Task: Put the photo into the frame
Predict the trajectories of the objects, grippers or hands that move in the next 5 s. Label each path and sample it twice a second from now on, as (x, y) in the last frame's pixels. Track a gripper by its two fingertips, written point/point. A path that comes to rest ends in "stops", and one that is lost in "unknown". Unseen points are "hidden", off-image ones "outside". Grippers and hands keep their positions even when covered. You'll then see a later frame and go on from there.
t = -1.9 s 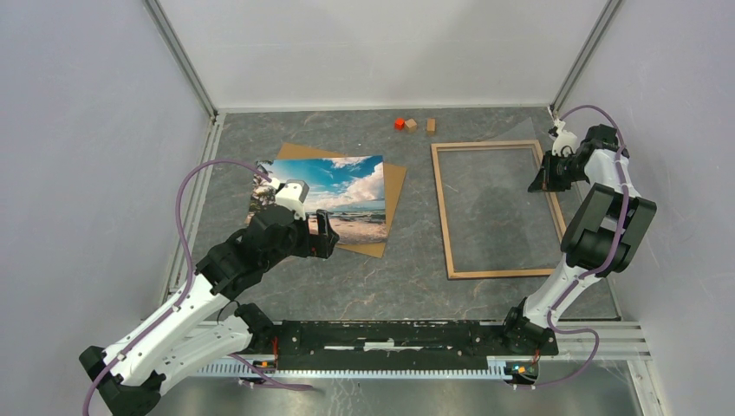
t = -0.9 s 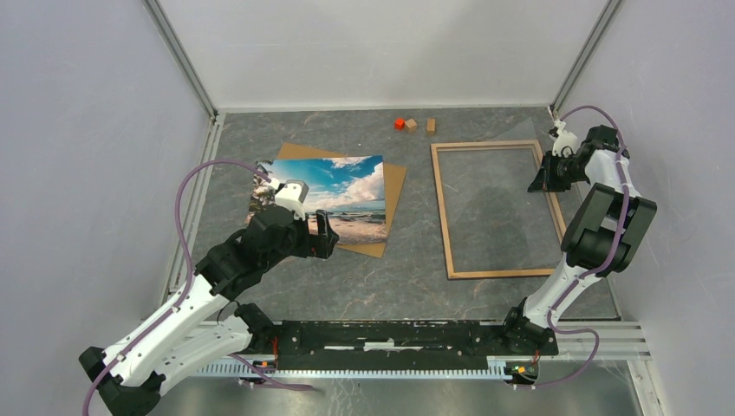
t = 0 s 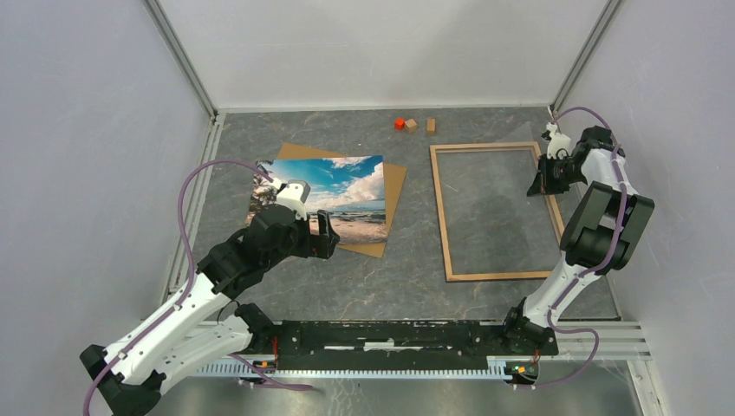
clear sheet: (496, 209) (496, 209) (507, 176) (469, 159) (464, 179) (486, 195) (487, 194) (490, 195) stops
robot's right gripper: (529, 194)/(529, 194) (529, 194)/(529, 194) (539, 159)/(539, 159) (474, 119)/(474, 119) (486, 183)/(486, 183) (510, 190)/(510, 190) (518, 187)/(518, 187) (519, 187)/(519, 187) stops

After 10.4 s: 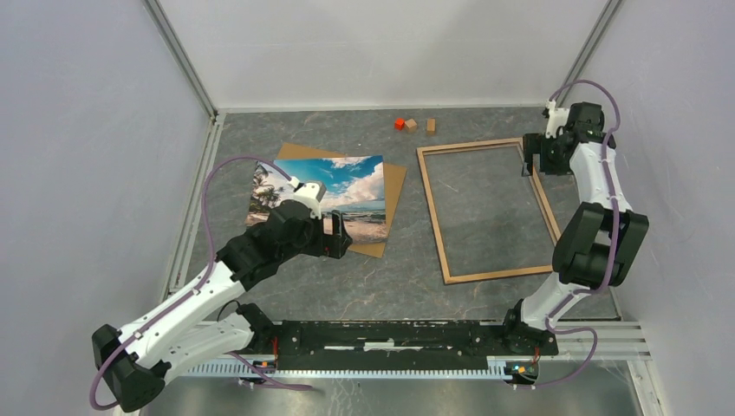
robot's left gripper: (320, 234)/(351, 239) (332, 239)/(361, 243) (351, 249)/(377, 250) (385, 247)/(409, 245) (399, 248)/(422, 240) (414, 241)/(435, 229) (418, 236)/(440, 225) (422, 231)/(444, 220) (382, 224)/(405, 216) (382, 227)/(401, 213) (396, 228)/(414, 213)
robot's right gripper: (525, 173)/(557, 173) (502, 178)/(531, 183) (515, 178)/(544, 186) (523, 175)/(546, 185) (521, 177)/(540, 185) (518, 176)/(537, 185) (515, 178)/(533, 188) (517, 180)/(538, 192) (472, 183)/(501, 183) (427, 254)/(443, 248) (437, 253)/(440, 252)

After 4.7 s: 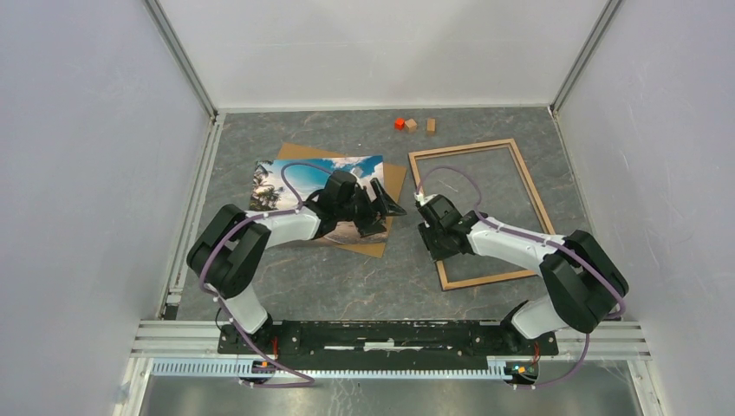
wooden picture frame: (482, 211) (482, 208) (482, 205) (482, 205) (483, 203) (485, 201) (486, 200) (488, 198) stops
clear sheet: (482, 211) (482, 208) (482, 205) (482, 205) (483, 203) (485, 201) (486, 200) (488, 198) stops
robot's left gripper: (387, 228)/(405, 213) (408, 228)/(425, 212) (421, 225)/(436, 208) (437, 217)/(445, 201) (441, 213)/(444, 198) (440, 210)/(441, 196) (444, 207)/(444, 195) (448, 203)/(448, 190) (449, 200)/(448, 188) (451, 194)/(449, 180) (446, 194)/(446, 180)
robot's right gripper: (432, 256)/(441, 253) (437, 250)/(441, 249) (436, 247)/(440, 246) (437, 246)/(441, 245) (426, 244)/(450, 236) (487, 162)/(519, 164) (517, 165)/(543, 174) (517, 177)/(542, 187) stops

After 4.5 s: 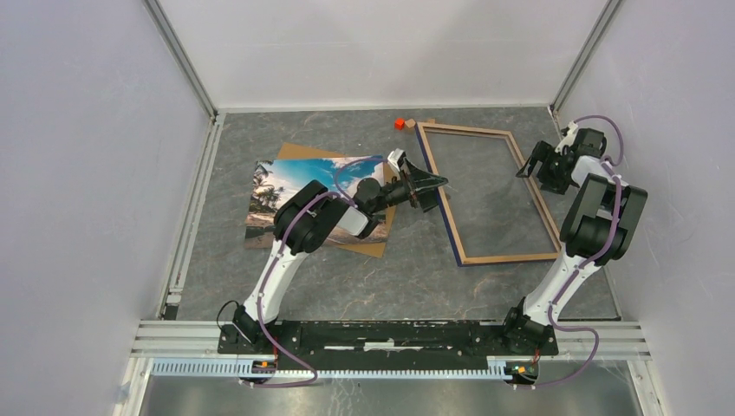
wooden picture frame: (490, 193) (486, 193) (482, 193) (479, 194) (476, 195) (471, 195) (462, 194) (457, 195) (474, 194) (461, 198) (451, 198)
clear sheet: (490, 193) (486, 193) (482, 193) (479, 194) (476, 195) (471, 195) (462, 194) (457, 195) (474, 196) (473, 202) (479, 205)
robot's left gripper: (450, 195)/(448, 180) (446, 192)/(445, 180) (443, 200)/(444, 189) (441, 197)/(442, 188) (439, 193)/(439, 186) (426, 195)/(427, 189) (414, 195)/(414, 189) (412, 193)/(415, 188) (432, 187)/(437, 184) (416, 193)/(420, 190) (404, 197)/(408, 194)
robot's right gripper: (519, 175)/(542, 186) (518, 175)/(540, 186) (497, 159)/(524, 165) (512, 163)/(537, 173) (517, 163)/(541, 173) (513, 173)/(533, 182) (507, 172)/(518, 179) (498, 179)/(511, 186) (511, 178)/(536, 188) (513, 188)/(540, 198) (472, 196)/(502, 196)

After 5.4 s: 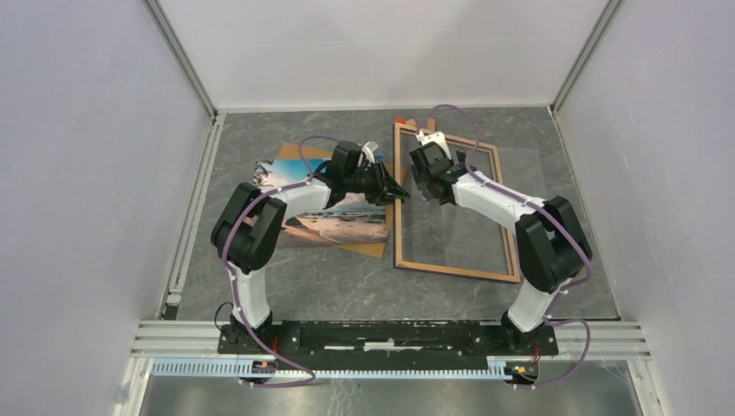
wooden picture frame: (452, 201) (452, 202) (451, 206) (459, 209) (466, 213) (473, 216) (474, 220) stops
clear sheet: (496, 209) (496, 209) (496, 209) (496, 206) (496, 204) (496, 201) (489, 204) (482, 207) (478, 208) (474, 210) (445, 195)
robot's left gripper: (405, 200)/(409, 197) (405, 201)/(409, 198) (404, 205)/(408, 202) (405, 205)/(408, 202) (411, 208)/(414, 205) (423, 219)/(434, 211) (391, 215)/(410, 201) (410, 184)/(423, 163) (424, 182)/(433, 169) (425, 179)/(428, 177) (393, 164)/(393, 164)
robot's right gripper: (437, 190)/(467, 181) (439, 202)/(463, 193) (445, 207)/(462, 202) (456, 204)/(456, 204) (464, 194)/(464, 194) (465, 185)/(465, 185) (463, 193)/(463, 193) (452, 200)/(452, 200) (443, 202)/(443, 202) (436, 204)/(436, 204) (412, 218)/(439, 204)

